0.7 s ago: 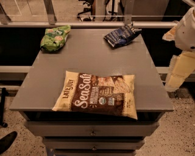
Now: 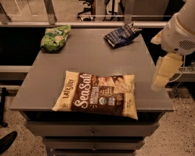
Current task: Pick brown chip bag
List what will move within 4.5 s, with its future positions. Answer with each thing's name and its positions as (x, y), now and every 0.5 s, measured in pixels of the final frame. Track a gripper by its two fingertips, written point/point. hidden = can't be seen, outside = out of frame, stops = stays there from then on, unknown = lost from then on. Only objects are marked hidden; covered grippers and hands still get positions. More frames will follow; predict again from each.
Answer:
brown chip bag: (97, 94) (97, 94) (97, 94) (97, 94) (96, 94) (95, 93) (94, 93) (102, 72) (109, 58) (115, 50)
robot gripper: (156, 89)/(152, 41) (139, 91)/(138, 50) (122, 94)/(123, 60) (109, 95)/(112, 70) (102, 95)/(105, 84) (101, 94)/(103, 89) (101, 94)/(103, 90) (108, 72)/(109, 68) (115, 57)/(116, 53) (121, 49)/(122, 46)

